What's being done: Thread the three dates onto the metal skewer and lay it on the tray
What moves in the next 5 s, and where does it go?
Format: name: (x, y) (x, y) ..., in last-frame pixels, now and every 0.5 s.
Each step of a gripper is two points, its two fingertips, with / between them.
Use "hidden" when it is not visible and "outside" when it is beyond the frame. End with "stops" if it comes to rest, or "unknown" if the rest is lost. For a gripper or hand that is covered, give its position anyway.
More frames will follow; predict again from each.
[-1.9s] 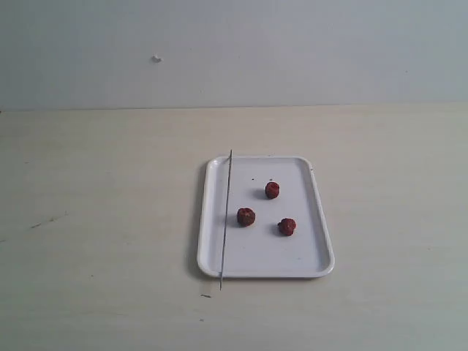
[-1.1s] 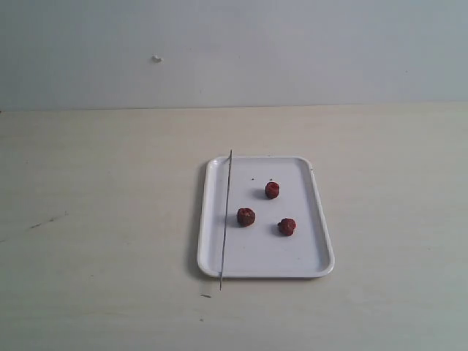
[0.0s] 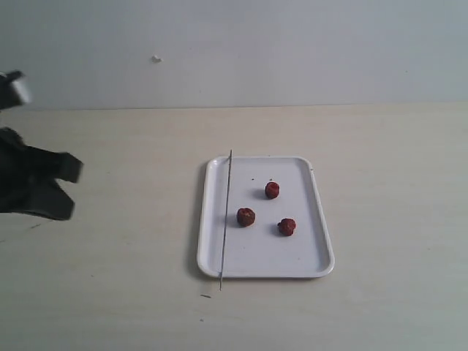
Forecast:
thin metal skewer: (226, 219) (226, 219) (226, 219) (226, 219) (226, 219) (226, 217) (225, 204) (212, 187) (148, 169) (148, 176) (159, 182)
robot's left gripper: (69, 213)/(70, 213) (193, 228)/(193, 229) (228, 236)/(229, 236) (213, 234)/(243, 244) (218, 243)/(249, 253) (217, 250)/(248, 258) (230, 252)/(232, 253) (199, 213)/(201, 213) (114, 196)/(116, 197) (129, 187)/(130, 189) (117, 207)/(118, 208)

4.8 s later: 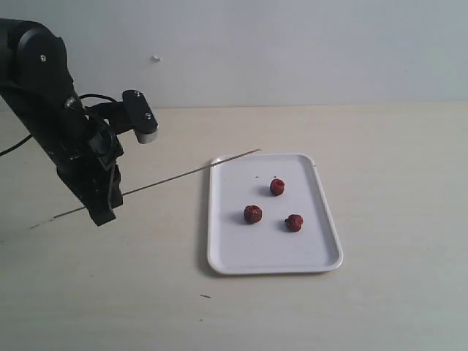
thin metal skewer: (157, 184) (160, 179) (162, 176) (154, 178) (132, 187) (118, 170) (121, 169) (123, 170) (126, 169) stops
robot's left gripper: (117, 204)/(118, 206) (115, 213)/(115, 215) (124, 200)/(125, 201) (115, 220)/(116, 221) (94, 211)/(95, 212) (89, 197)/(90, 198) (90, 197)/(91, 198) (92, 197)/(93, 198) (96, 197)/(97, 198) stops
robot's right gripper: outside outside outside (436, 134)/(437, 134) (317, 153)/(321, 152) (256, 171)/(282, 160) (258, 194)/(284, 183) (265, 190)/(290, 178) (264, 179)/(289, 168) (265, 183)/(290, 176) (266, 192)/(291, 183)

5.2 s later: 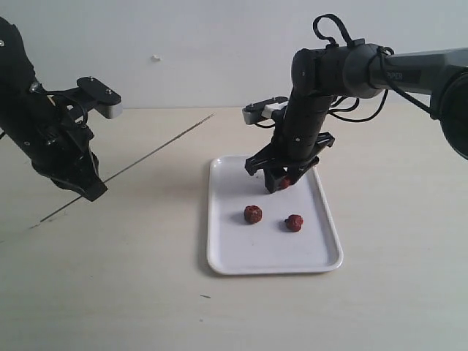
thin metal skewer: (128, 167) (129, 165) (129, 164) (141, 158) (161, 150) (177, 145) (184, 143) (198, 139) (210, 135) (199, 131) (204, 134)
small red date: (283, 181) (283, 182) (284, 183) (287, 152) (288, 110) (281, 103) (287, 96) (292, 92) (297, 88) (296, 88) (293, 85)
robot's left gripper: (98, 196)/(99, 197) (99, 193)/(100, 194) (99, 192)/(100, 193) (105, 178)/(106, 179) (130, 176)/(130, 177) (143, 169)/(143, 170) (149, 168)/(150, 170) (154, 168)/(155, 169) (172, 159)/(173, 160) (157, 158)/(157, 160) (163, 162)/(163, 163)
robot's right gripper: (267, 192)/(290, 183) (271, 192)/(288, 186) (274, 190)/(285, 187) (280, 169)/(290, 166) (273, 110)/(282, 113) (268, 102)/(276, 106) (269, 92)/(277, 96) (275, 88)/(285, 94) (283, 85)/(292, 91) (282, 86)/(292, 92) (279, 80)/(288, 87)

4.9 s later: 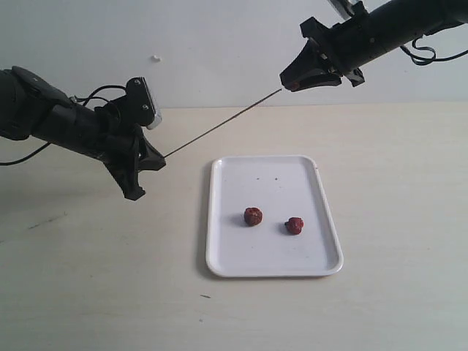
thin metal skewer: (204, 134) (206, 133) (208, 132) (210, 132) (214, 130) (216, 128) (215, 128) (212, 129) (208, 131) (204, 132) (202, 132)
small red date: (293, 85) (293, 85) (293, 84) (292, 83) (287, 82) (283, 82) (282, 83) stops
robot's left gripper: (163, 163)/(163, 164) (163, 161)/(163, 163) (168, 161)/(168, 163) (169, 162)/(170, 164) (171, 163)/(171, 165) (177, 161)/(177, 162) (175, 161)/(175, 163) (173, 162)/(173, 163) (169, 163)/(169, 165) (166, 165)/(166, 167) (161, 164)/(162, 165)
robot's right gripper: (279, 81)/(288, 88) (279, 80)/(288, 87) (279, 80)/(288, 87) (278, 79)/(287, 86) (269, 79)/(278, 86) (267, 79)/(275, 86) (261, 77)/(275, 88) stops

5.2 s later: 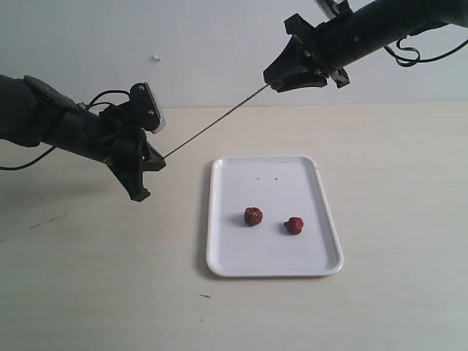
thin metal skewer: (201, 132) (200, 132) (198, 132) (197, 132) (201, 132) (206, 131) (206, 129) (205, 127) (206, 116) (193, 105) (177, 102)
small red date: (278, 84) (277, 84) (277, 84) (276, 83) (276, 84) (276, 85) (262, 90) (236, 101) (235, 85) (219, 70) (200, 61)
robot's left gripper: (162, 164)/(162, 166) (162, 165)/(163, 166) (160, 165)/(160, 166) (157, 165)/(157, 166) (160, 165)/(160, 166) (165, 167)/(166, 168) (167, 165)/(168, 167) (175, 163)/(175, 164) (175, 155)/(175, 156) (167, 148)/(168, 149) (158, 144)/(159, 145)
robot's right gripper: (261, 79)/(273, 89) (263, 80)/(272, 87) (263, 79)/(272, 87) (263, 79)/(272, 86) (262, 79)/(271, 87) (262, 80)/(271, 88) (241, 87)/(250, 94) (221, 101)/(232, 106) (228, 64)/(258, 79) (280, 51)/(314, 55) (298, 129)/(334, 126)

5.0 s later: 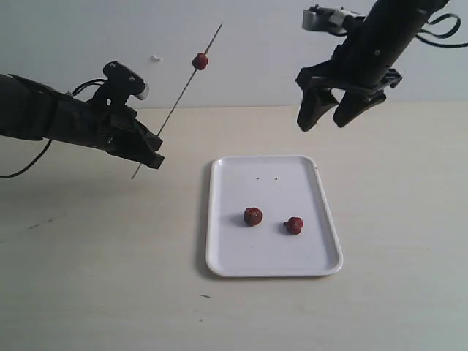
thin metal skewer: (177, 102) (176, 142) (170, 130) (161, 91) (152, 96) stops
small red date: (200, 61) (204, 100) (197, 89) (186, 46) (181, 52) (179, 53) stops
robot's left gripper: (158, 144)/(159, 145) (157, 180)/(158, 181) (151, 173)/(152, 174) (144, 126)/(145, 127) (130, 138)/(131, 138) stops
robot's right gripper: (298, 129)/(334, 126) (269, 193)/(301, 180) (262, 168)/(286, 151) (259, 184)/(283, 168) (262, 204)/(283, 186) (241, 212)/(267, 197) (248, 213)/(277, 201) (239, 215)/(271, 207) (233, 219)/(265, 211) (237, 225)/(269, 218) (241, 225)/(257, 221)

